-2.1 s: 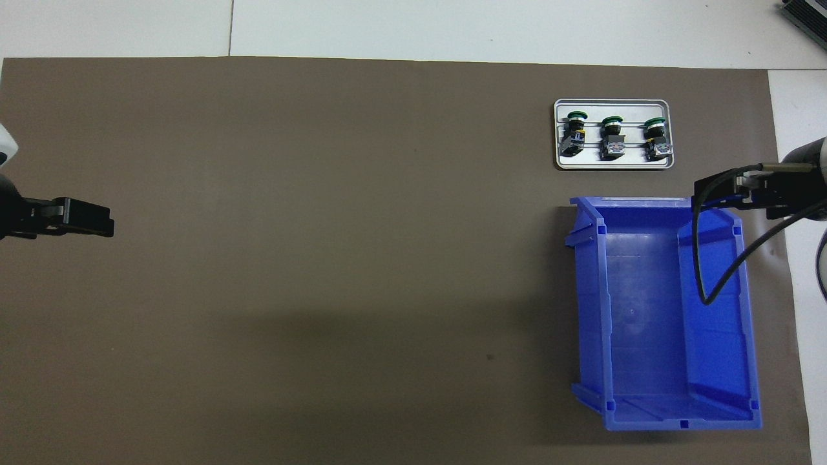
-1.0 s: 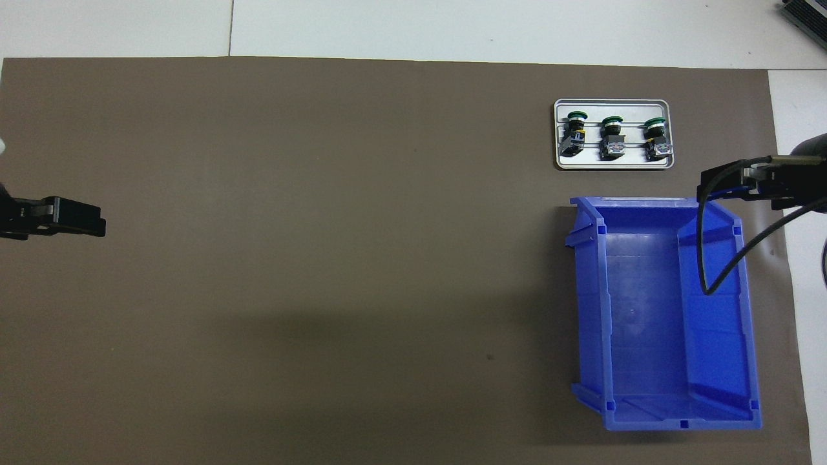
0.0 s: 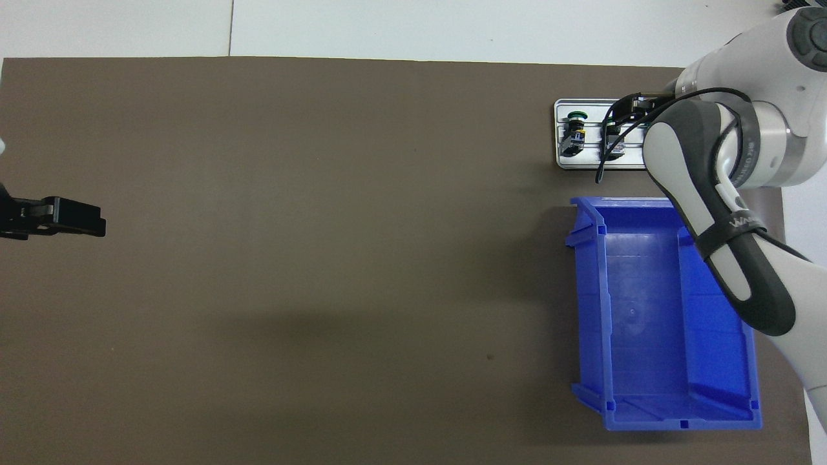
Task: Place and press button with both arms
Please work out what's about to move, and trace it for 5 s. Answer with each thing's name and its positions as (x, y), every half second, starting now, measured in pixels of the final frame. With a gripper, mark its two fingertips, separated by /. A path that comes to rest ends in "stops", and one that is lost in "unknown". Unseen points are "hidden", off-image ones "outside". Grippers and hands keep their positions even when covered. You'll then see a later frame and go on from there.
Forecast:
green-capped push button: (612, 138) (612, 138) (612, 138) (614, 136) (614, 125) hidden (381, 231) hidden hidden hidden (349, 256)
robot's right gripper: (664, 125)/(617, 122) (646, 130)/(606, 128) (630, 147)/(595, 146) (623, 141)/(605, 141) (600, 149)/(580, 143) (482, 190)/(466, 176) (403, 241)/(393, 223) (357, 252)/(352, 233) (340, 258)/(338, 238) (341, 268)/(338, 240) (382, 238)/(372, 190)

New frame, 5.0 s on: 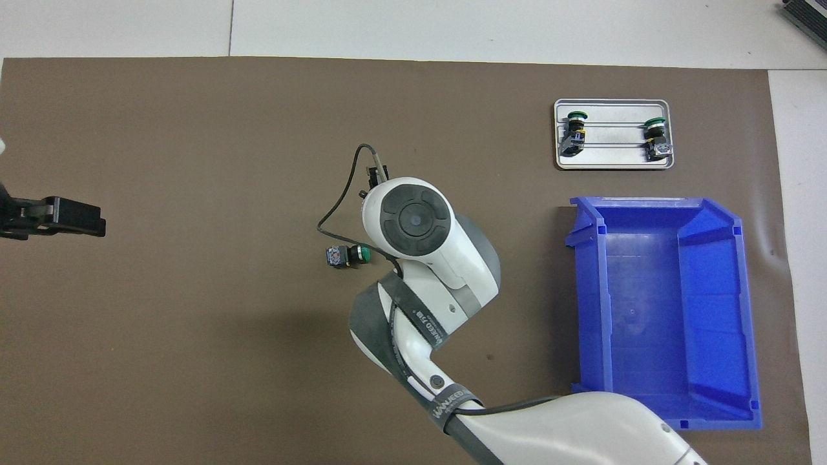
robot's left gripper: (96, 227)/(22, 231) (96, 227)/(22, 231) (125, 228)/(52, 227) (219, 222)/(161, 194) (335, 252)/(297, 210) (355, 255)/(328, 213) (364, 257)/(342, 216) (366, 268)/(349, 227) (367, 274)/(355, 234) stops
robot's right gripper: (386, 237)/(376, 188) (483, 231)/(459, 185) (610, 208)/(568, 169) (715, 202)/(658, 176) (801, 195)/(729, 177) (806, 207)/(731, 198) (796, 207)/(721, 200) stops

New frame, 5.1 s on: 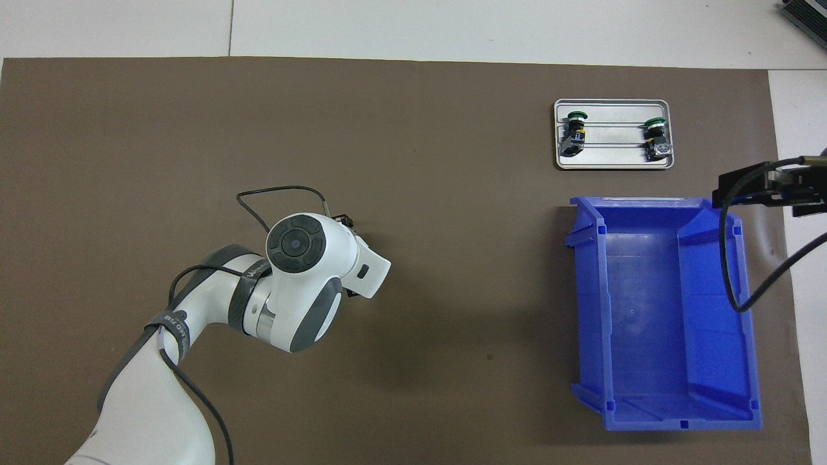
green-capped push button: hidden hidden hidden hidden hidden hidden (198, 196) (192, 214) (222, 242) (275, 255) (316, 254)
robot's left gripper: (364, 273)/(356, 239) (364, 270)/(358, 245) (363, 265)/(360, 250) (360, 258)/(356, 243) (344, 228)/(337, 214) (306, 207)/(298, 192) (227, 203)/(223, 188) (190, 227)/(187, 211) (239, 267)/(235, 251) (293, 260)/(287, 244) (326, 255)/(319, 240)

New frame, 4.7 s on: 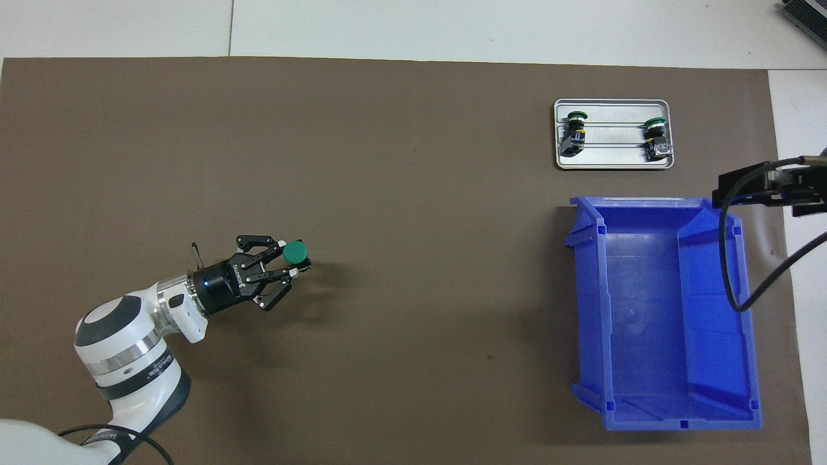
green-capped push button: (296, 254) (330, 250) (334, 230) (342, 217) (359, 249) (357, 268) (357, 272) stops
robot's left gripper: (306, 257)/(300, 241) (344, 254)/(337, 240) (343, 228)/(334, 215) (352, 214)/(343, 202) (368, 250)/(361, 236) (366, 268)/(359, 254) (366, 273)/(358, 258) (367, 282)/(355, 259) (367, 291)/(349, 255) (365, 298)/(345, 258) (361, 300)/(341, 260)

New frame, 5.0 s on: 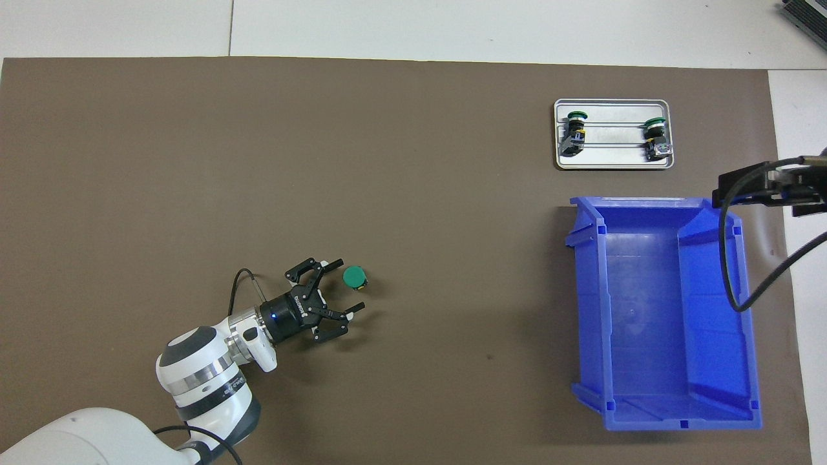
robot's left gripper: (362, 300)/(342, 260) (340, 296)/(320, 257) (298, 292)/(279, 252) (232, 247)/(215, 208) (195, 219)/(181, 181) (173, 196)/(150, 164) (157, 178)/(106, 160) (149, 183)/(85, 180) (131, 203)/(60, 203) (141, 212)/(75, 214) (131, 213)/(66, 216)

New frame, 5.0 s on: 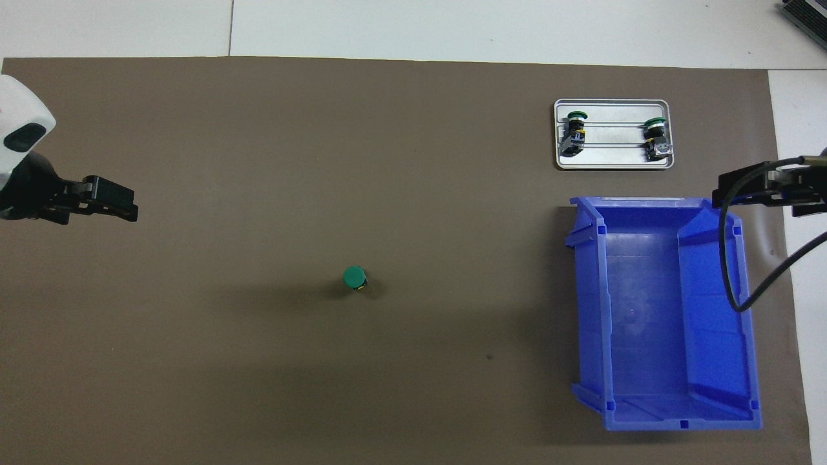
robot's left gripper: (130, 212)/(64, 216) (103, 209)/(33, 208) (90, 219)/(19, 215) (98, 227)/(28, 221) (90, 226)/(19, 222) stops

